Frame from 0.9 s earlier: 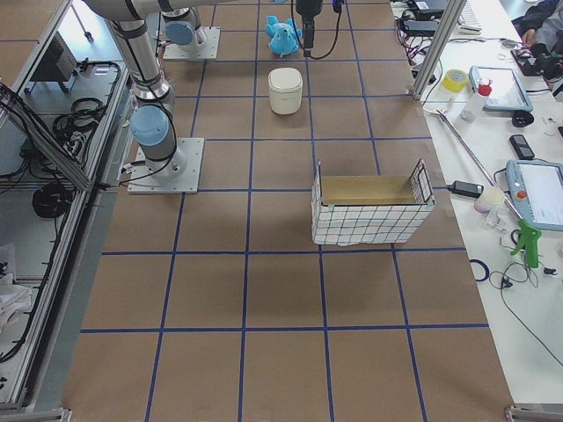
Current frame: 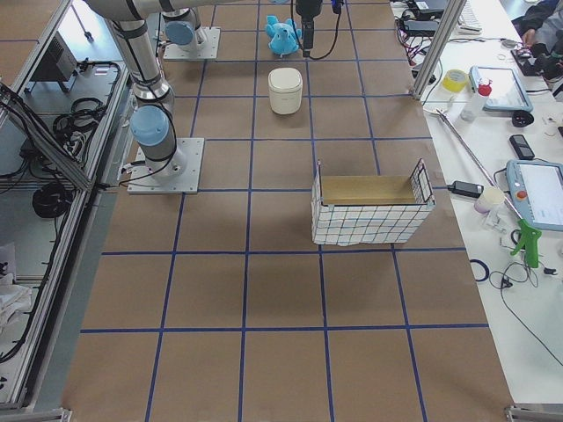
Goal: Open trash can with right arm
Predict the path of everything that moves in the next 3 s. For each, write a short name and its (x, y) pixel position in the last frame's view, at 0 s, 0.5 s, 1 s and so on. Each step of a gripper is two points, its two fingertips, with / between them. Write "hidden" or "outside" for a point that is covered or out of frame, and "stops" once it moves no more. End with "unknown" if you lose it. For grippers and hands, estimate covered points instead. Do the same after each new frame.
black robot gripper: (305, 56)/(308, 56) (293, 66)/(296, 66) (285, 73)/(287, 73) (284, 71)/(287, 71) (284, 70)/(286, 70) (289, 67)/(291, 67) (301, 61)/(303, 61)

